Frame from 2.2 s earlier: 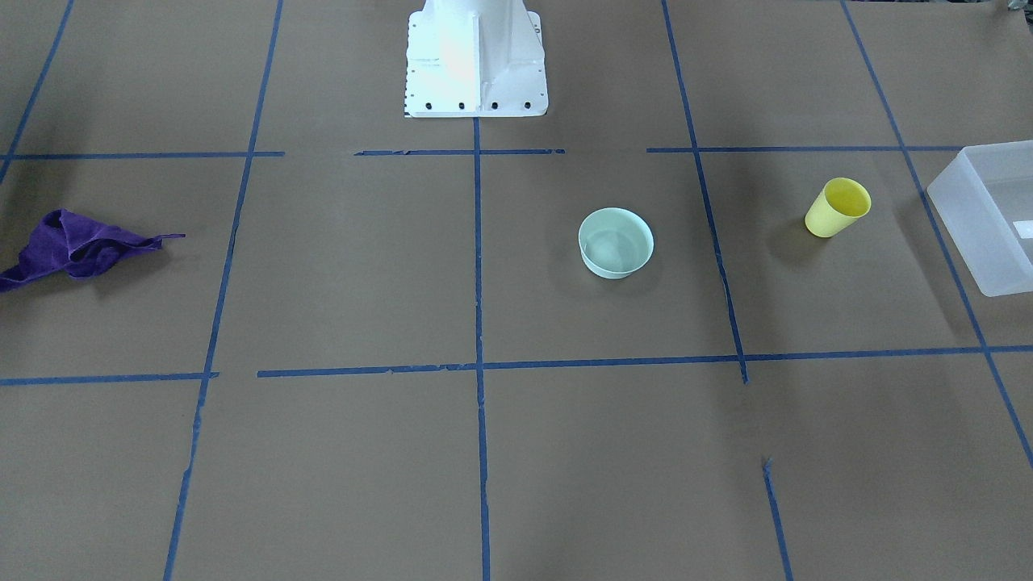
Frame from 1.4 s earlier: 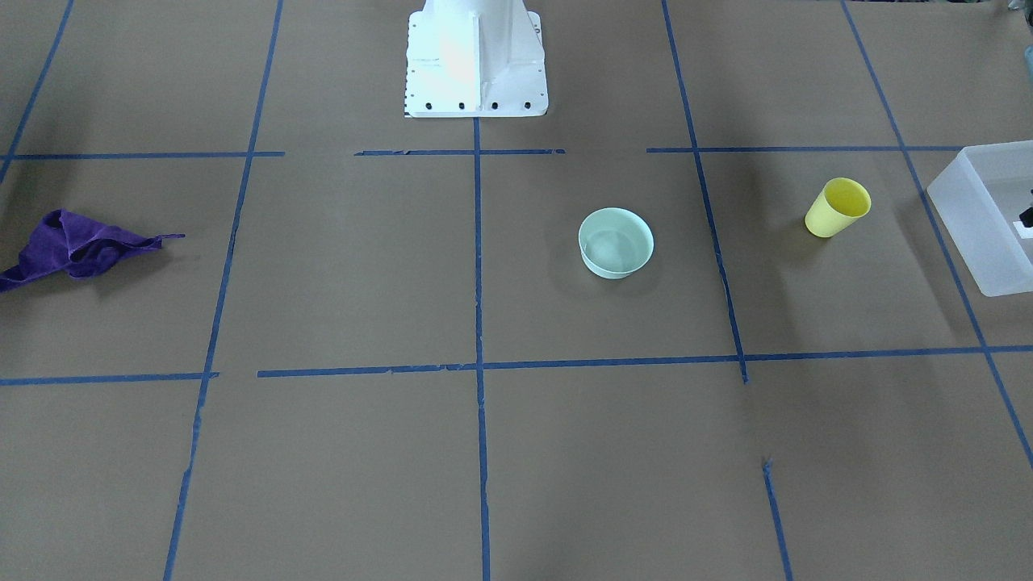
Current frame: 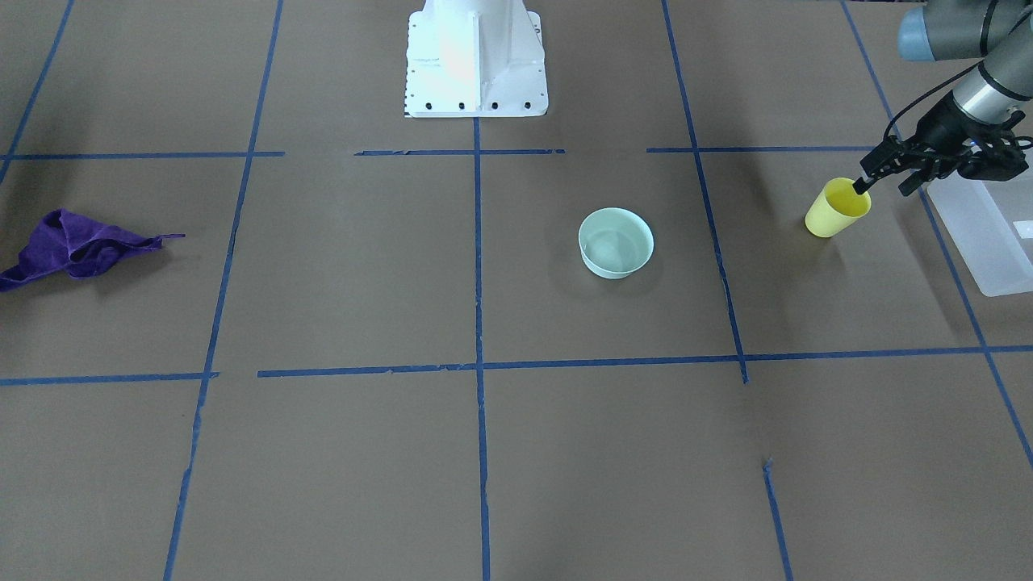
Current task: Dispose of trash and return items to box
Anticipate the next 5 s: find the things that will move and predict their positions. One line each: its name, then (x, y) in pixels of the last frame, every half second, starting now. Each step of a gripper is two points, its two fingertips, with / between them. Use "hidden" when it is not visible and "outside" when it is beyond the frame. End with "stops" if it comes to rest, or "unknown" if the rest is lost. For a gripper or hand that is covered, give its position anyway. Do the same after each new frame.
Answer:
yellow cup: (838, 208) (836, 209) (834, 209) (833, 210) (824, 189) (842, 183) (863, 179) (884, 175) (926, 180) hidden hidden
robot's left gripper: (900, 193)/(857, 191) (887, 197)/(846, 196) (871, 204)/(836, 203) (851, 209)/(845, 209) (842, 191)/(840, 191) (855, 178)/(854, 178) (887, 177)/(885, 177) (904, 177)/(902, 177) (968, 186)/(966, 186) outside outside
robot's right gripper: outside outside outside outside outside outside (45, 232)/outside (96, 238)/(44, 236) (108, 242)/(57, 239) (108, 243)/(59, 239) (98, 244)/(83, 243)

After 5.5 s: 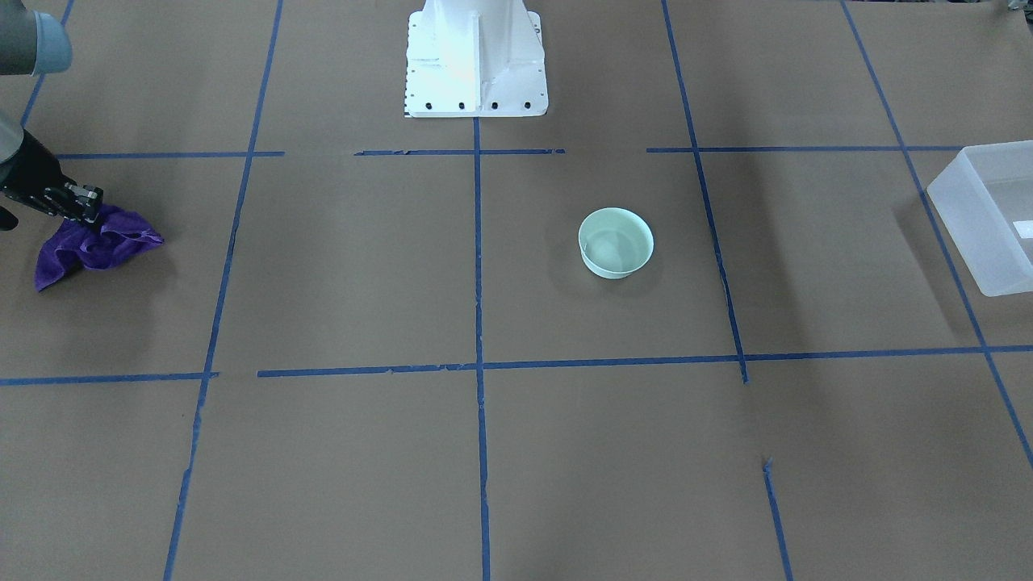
robot's left gripper: outside outside outside outside outside outside/(1031, 212) outside (984, 207)/(922, 204) (823, 211)/(770, 205) (735, 210)/(684, 207) (669, 211)/(620, 211)
robot's right gripper: (100, 228)/(97, 228) (75, 206)/(72, 205) outside outside outside outside outside outside outside outside outside

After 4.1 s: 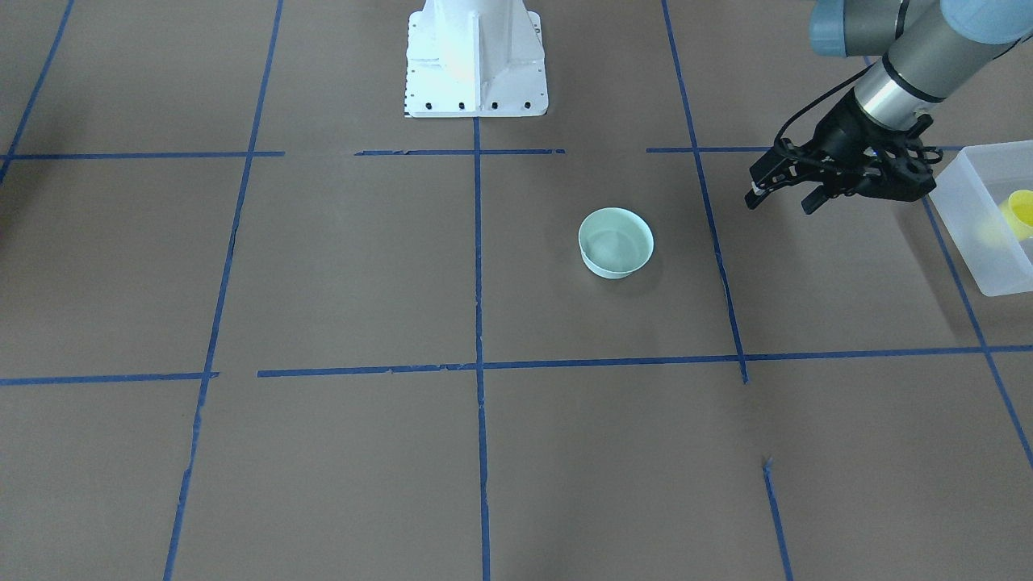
pale green bowl: (615, 244) (615, 244) (615, 244) (615, 244) (623, 242) (640, 237) (657, 232) (739, 242) (872, 252) (980, 258) hidden
robot's left gripper: (804, 211)/(752, 205) (724, 208)/(673, 205) (664, 216)/(615, 218) (667, 236)/(619, 243) (664, 243)/(625, 249) (644, 246)/(640, 246) (667, 228)/(665, 228) (762, 245)/(760, 245) (897, 259)/(895, 259) outside outside

